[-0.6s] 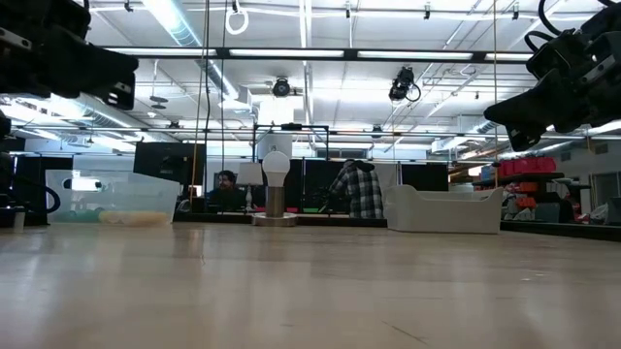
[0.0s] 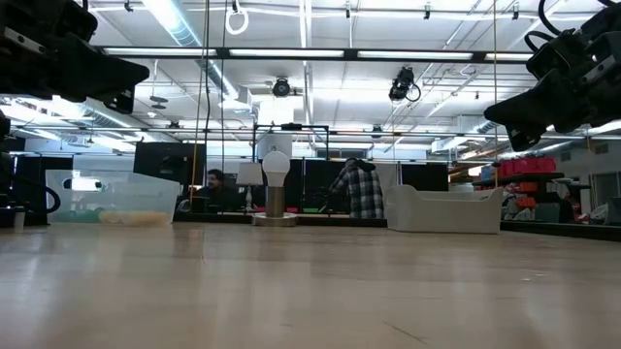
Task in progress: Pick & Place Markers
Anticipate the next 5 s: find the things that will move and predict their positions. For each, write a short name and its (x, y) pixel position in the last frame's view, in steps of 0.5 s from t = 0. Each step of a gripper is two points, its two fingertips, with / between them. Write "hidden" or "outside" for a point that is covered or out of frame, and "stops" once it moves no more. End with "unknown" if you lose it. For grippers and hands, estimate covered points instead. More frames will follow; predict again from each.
robot's left gripper: (146, 76)/(145, 76) (146, 75)/(145, 74) (146, 75)/(145, 74) (146, 76)/(145, 75) (146, 76)/(145, 75) (146, 76)/(145, 75) (149, 75)/(148, 75) (160, 89)/(159, 88) (162, 81)/(161, 80) stops
robot's right gripper: (488, 114)/(486, 116) (490, 111)/(488, 113) (508, 61)/(505, 64) (512, 71)/(509, 73) stops

